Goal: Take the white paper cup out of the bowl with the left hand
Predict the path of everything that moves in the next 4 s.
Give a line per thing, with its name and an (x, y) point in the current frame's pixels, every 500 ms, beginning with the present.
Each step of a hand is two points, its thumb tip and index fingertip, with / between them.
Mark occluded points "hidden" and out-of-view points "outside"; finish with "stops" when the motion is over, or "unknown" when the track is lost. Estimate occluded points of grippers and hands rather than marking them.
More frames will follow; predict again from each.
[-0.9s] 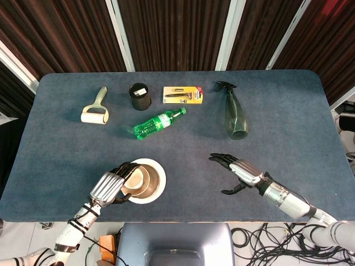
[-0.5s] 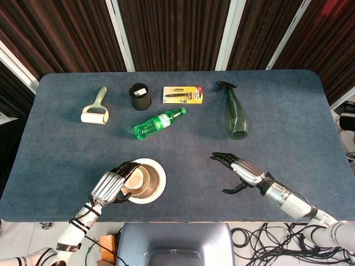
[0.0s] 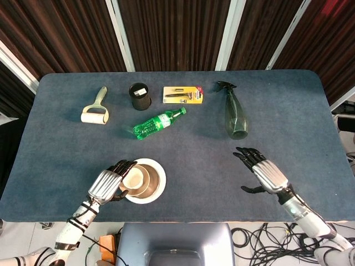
white paper cup: (133, 179) (134, 181) (134, 182) (133, 185) (106, 177) (90, 178) (90, 176) stops
left robot hand: (128, 191)/(137, 162) (131, 192)/(141, 164) (134, 193)/(143, 165) (133, 192)/(141, 166) (107, 184)/(112, 157) (92, 185)/(94, 159) (89, 187)/(91, 159) (83, 189)/(84, 159) (77, 191)/(78, 160)
right robot hand: (241, 187)/(233, 153) (266, 193)/(263, 157) (279, 197)/(280, 160) (278, 198)/(277, 162) (276, 200)/(273, 164) (278, 205)/(276, 169) stops

